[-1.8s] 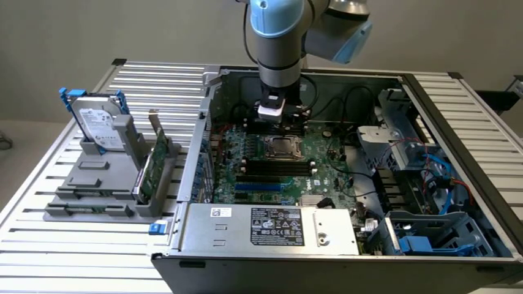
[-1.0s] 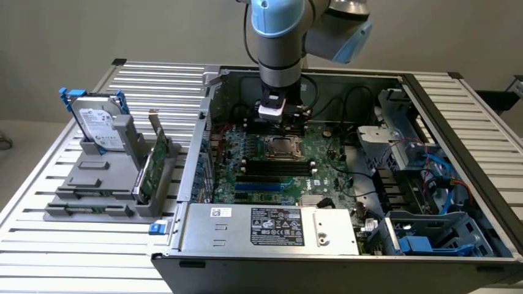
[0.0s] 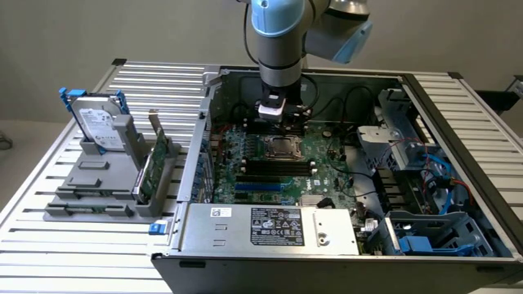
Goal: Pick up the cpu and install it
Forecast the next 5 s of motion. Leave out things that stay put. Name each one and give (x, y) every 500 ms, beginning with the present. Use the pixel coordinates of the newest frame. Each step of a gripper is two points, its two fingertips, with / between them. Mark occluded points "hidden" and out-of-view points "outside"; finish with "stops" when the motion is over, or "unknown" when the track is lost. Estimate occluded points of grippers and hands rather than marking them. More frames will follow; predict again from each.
gripper: (284, 133)/(284, 133) (284, 133)/(284, 133) (284, 133)/(284, 133) (284, 133)/(284, 133) (284, 132)/(284, 132) (284, 130)/(284, 130) (284, 129)/(284, 129) (283, 126)/(284, 126) (279, 122)/(279, 122) (273, 121)/(273, 121) (271, 121)/(272, 121)

